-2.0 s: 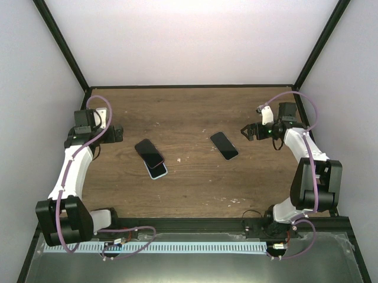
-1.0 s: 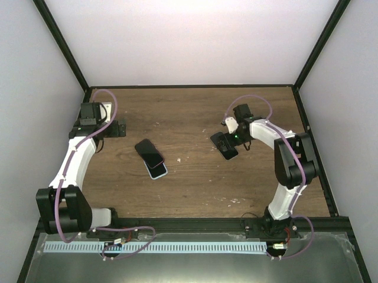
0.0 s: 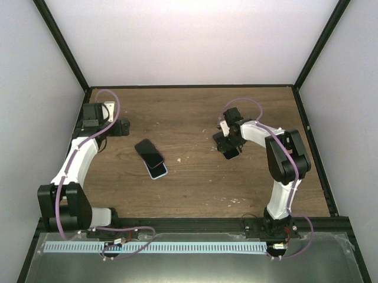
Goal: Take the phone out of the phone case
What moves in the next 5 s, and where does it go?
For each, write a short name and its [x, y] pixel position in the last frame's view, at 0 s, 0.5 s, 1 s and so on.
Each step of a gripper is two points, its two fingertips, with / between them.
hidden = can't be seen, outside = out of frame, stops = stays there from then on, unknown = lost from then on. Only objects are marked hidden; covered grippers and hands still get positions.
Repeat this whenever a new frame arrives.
black phone: [226, 146] [226, 141] [218, 134] [204, 131] [201, 127] [198, 136] [200, 147] [201, 151] [203, 151] [201, 145] [206, 118]
clear phone case with white ring: [226, 146] [226, 141] [218, 134] [204, 131] [201, 127] [198, 136] [200, 147] [201, 151] [203, 151] [201, 145] [206, 118]
robot's left gripper: [109, 124]/[129, 124] [122, 129]/[140, 128] [164, 134]/[176, 133] [187, 129]/[194, 127] [191, 123]/[191, 122] [188, 126]/[188, 126] [191, 137]/[191, 138] [194, 143]/[194, 144] [196, 142]/[196, 143] [183, 125]/[185, 139] [177, 129]/[179, 140]
robot's right gripper: [220, 149]/[233, 143] [220, 146]/[233, 140] [212, 138]/[225, 131] [201, 138]/[213, 128] [197, 135]/[209, 124] [203, 135]/[216, 123] [206, 142]/[210, 125] [203, 147]/[204, 137] [202, 147]/[202, 143] [201, 138]/[201, 136] [210, 110]/[209, 109]

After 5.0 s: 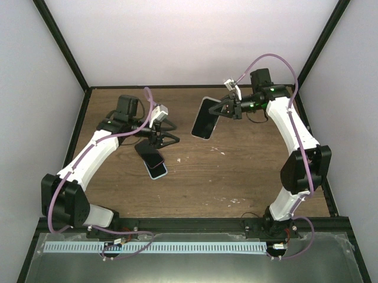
black phone: [206, 118] [205, 118] [205, 117] [205, 118] [202, 122] [205, 132] [205, 134] [204, 133] stops
clear phone case with white ring: [206, 118] [205, 118] [205, 117] [205, 118] [202, 122] [205, 132] [205, 134] [204, 133] stops
robot's left gripper: [177, 128]/[179, 140] [183, 130]/[185, 137] [188, 131]/[189, 135] [186, 130]/[188, 133] [182, 128]/[185, 130] [172, 132]/[174, 140] [180, 148]/[181, 155] [183, 146]/[183, 151] [184, 146]/[185, 150] [186, 146]/[187, 149] [186, 145]/[187, 147]
robot's right gripper: [210, 111]/[209, 110] [209, 108]/[209, 107] [209, 109]/[209, 108] [209, 109]/[209, 109] [207, 113]/[207, 112] [209, 118]/[209, 118] [211, 125]/[210, 125] [210, 123]/[210, 123] stops

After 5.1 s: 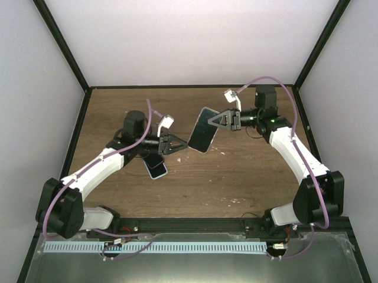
black phone: [204, 130] [204, 139] [204, 137] [204, 137] [203, 137] [200, 136] [200, 136] [199, 135] [191, 121] [186, 118] [179, 113]
clear phone case with white ring: [204, 130] [204, 139] [204, 137] [204, 137] [203, 137] [200, 136] [200, 136] [199, 135] [191, 122] [186, 118] [179, 114]
robot's left gripper: [186, 144]/[187, 146] [177, 141]/[180, 141] [181, 146]/[182, 154] [186, 150]/[186, 157] [187, 148]/[187, 154] [188, 146]/[189, 149] [195, 142]/[195, 145] [197, 143]/[197, 144] [190, 133]/[190, 133] [187, 126]/[188, 125] [180, 120]/[180, 119]
robot's right gripper: [208, 121]/[208, 121] [208, 128]/[208, 127] [209, 126]/[209, 126] [208, 128]/[208, 127] [208, 128]/[207, 127] [204, 128]/[204, 127] [203, 129]/[202, 128] [201, 127]/[201, 127] [202, 119]/[200, 113] [201, 111]/[210, 97] [186, 124]/[194, 110]

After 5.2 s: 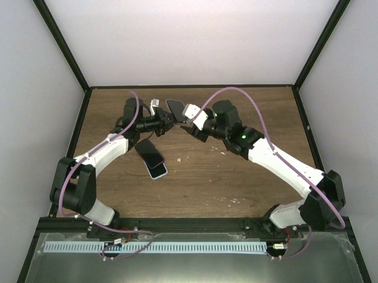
black phone: [177, 111] [176, 111] [175, 110] [174, 110] [178, 108] [183, 105] [197, 105] [218, 99] [229, 95] [231, 98] [230, 98]
clear phone case with white ring: [177, 113] [176, 113] [175, 114] [173, 116] [172, 117] [170, 118] [177, 120] [201, 123] [225, 123] [228, 123] [228, 126]
robot's left gripper: [180, 119]/[180, 118] [180, 119]/[180, 118] [179, 118]/[180, 116] [177, 118]/[177, 116] [178, 118]/[178, 117] [173, 125]/[173, 124] [175, 126]/[176, 125] [207, 131]/[208, 131] [224, 127]/[225, 126] [225, 129]/[227, 128] [222, 129]/[230, 125]
robot's right gripper: [182, 126]/[188, 114] [181, 123]/[185, 115] [180, 119]/[183, 112] [177, 117]/[178, 113] [179, 115]/[179, 113] [188, 108]/[189, 107] [205, 110]/[205, 109] [230, 96]/[231, 96] [237, 96]/[238, 96] [237, 99]/[238, 98] [235, 100]/[236, 99]

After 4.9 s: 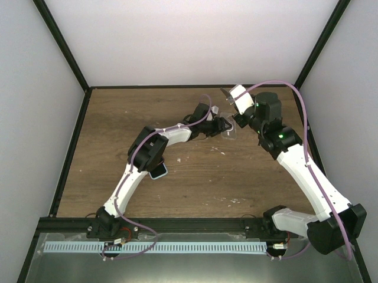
black phone: [230, 98] [230, 98] [230, 96] [224, 90] [204, 100] [187, 109] [182, 110] [177, 110] [184, 114] [193, 122] [197, 128]
robot's left gripper: [222, 129]/[230, 125] [218, 130]/[232, 125] [202, 130]/[218, 124] [169, 94]/[180, 85] [175, 107]/[179, 96] [177, 103]/[178, 101] [172, 99]/[172, 98] [171, 100]/[171, 100] [180, 103]/[180, 104] [190, 109]/[190, 110] [191, 104]/[193, 110]
robot's right gripper: [235, 100]/[237, 99] [235, 100]/[236, 99] [236, 95]/[237, 95] [219, 100]/[220, 99] [195, 116]/[195, 115] [188, 121]/[188, 120] [191, 137]/[193, 120] [194, 120]/[202, 98] [196, 118]/[199, 111] [197, 117]/[197, 115] [199, 123]/[199, 123]

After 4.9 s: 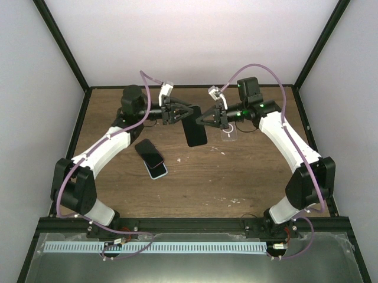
black phone: [194, 126] [217, 140] [231, 153] [230, 158] [232, 159] [233, 159] [233, 159] [233, 159] hidden hidden hidden
robot's left gripper: [192, 106]/[193, 111] [163, 95]/[175, 103] [152, 102]/[167, 110] [150, 106]/[166, 114] [151, 108]/[167, 115] [147, 112]/[163, 119] [119, 117]/[138, 118] [103, 128]/[123, 125] stops
robot's right gripper: [198, 121]/[198, 120] [222, 137]/[222, 137] [235, 148]/[235, 148] [234, 154]/[234, 154] [234, 153]/[238, 156] [236, 148]/[247, 153] [207, 140]/[222, 135] [162, 151]/[178, 140] [149, 157]/[164, 146] [146, 164]/[161, 152] [147, 162]/[159, 153]

